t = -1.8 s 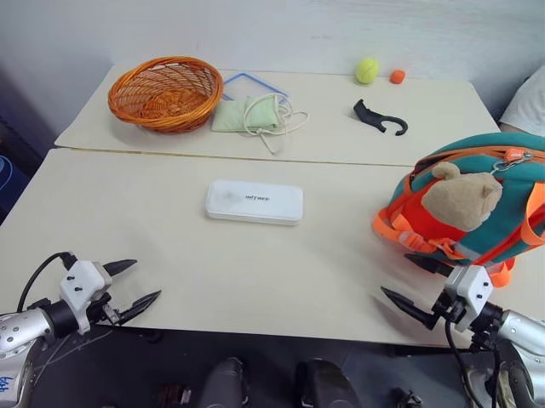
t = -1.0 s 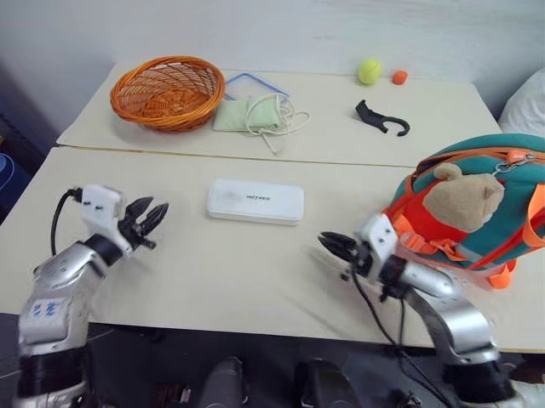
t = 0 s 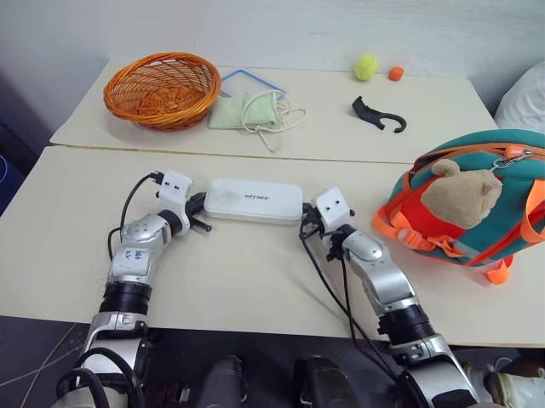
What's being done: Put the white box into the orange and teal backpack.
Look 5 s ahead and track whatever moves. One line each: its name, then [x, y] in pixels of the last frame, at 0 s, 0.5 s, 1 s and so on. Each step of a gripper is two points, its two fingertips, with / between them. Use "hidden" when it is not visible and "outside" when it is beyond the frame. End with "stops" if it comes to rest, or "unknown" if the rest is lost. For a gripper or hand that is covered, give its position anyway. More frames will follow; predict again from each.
white rectangular box: [255, 201] [259, 232] [265, 249] [271, 258] [270, 255] [265, 250] [251, 225] [247, 232] [243, 225] [204, 186] [166, 171]
orange and teal backpack: [479, 202] [479, 202] [479, 202] [479, 202] [479, 202] [479, 202] [479, 202] [479, 202] [477, 202] [440, 195] [376, 199]
beige plush keychain: [462, 199] [462, 199] [462, 199] [462, 199] [462, 199] [462, 199] [462, 199] [462, 199] [458, 198] [373, 179] [301, 198]
left gripper: [208, 194]/[209, 197] [208, 228]/[209, 232] [188, 258]/[197, 263] [184, 268]/[197, 267] [214, 255]/[226, 243] [246, 252]/[254, 246] [232, 229]/[240, 231] [225, 232]/[233, 244] [221, 224]/[230, 237] [190, 191]/[198, 199] [158, 181]/[166, 185]
right gripper: [303, 203]/[301, 207] [313, 229]/[310, 233] [333, 248]/[330, 251] [339, 257]/[337, 259] [325, 250]/[323, 254] [319, 247]/[318, 250] [358, 261]/[346, 278] [493, 296]/[456, 311] [503, 239]/[451, 252] [387, 217]/[359, 226] [325, 240]/[316, 247]

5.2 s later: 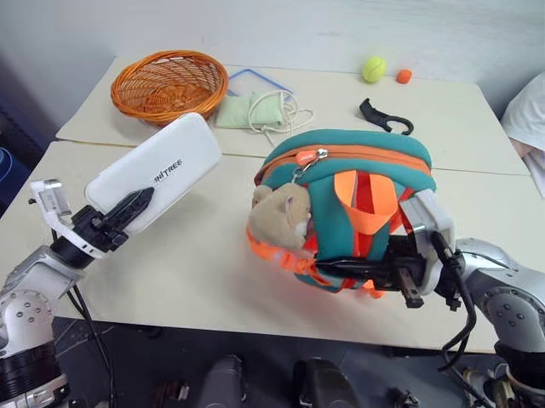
white rectangular box: [153, 173] [202, 181] [281, 187] hidden hidden hidden hidden hidden hidden hidden hidden
orange and teal backpack: [345, 204] [351, 199] [356, 204] [350, 202] [345, 200] [340, 199] [334, 199] [328, 199] [329, 202] [328, 197] [329, 193]
beige plush keychain: [280, 216] [290, 210] [291, 220] [288, 218] [284, 217] [271, 212] [243, 201] [215, 190] [227, 213] [218, 199] [224, 208]
left gripper: [147, 184]/[154, 188] [185, 189]/[195, 202] [258, 180]/[261, 208] [246, 181]/[247, 217] [235, 182]/[232, 225] [237, 177]/[237, 222] [218, 175]/[221, 206] [199, 173]/[206, 189] [218, 201]/[226, 213] [208, 188]/[216, 198] [197, 207]/[210, 236]
right gripper: [320, 258]/[314, 264] [326, 244]/[321, 248] [327, 253]/[322, 258] [323, 248]/[318, 252] [319, 242]/[314, 245] [318, 240]/[312, 243] [317, 241]/[312, 244] [317, 241]/[312, 245] [316, 241]/[310, 245] [319, 234]/[314, 237] [348, 231]/[338, 259]

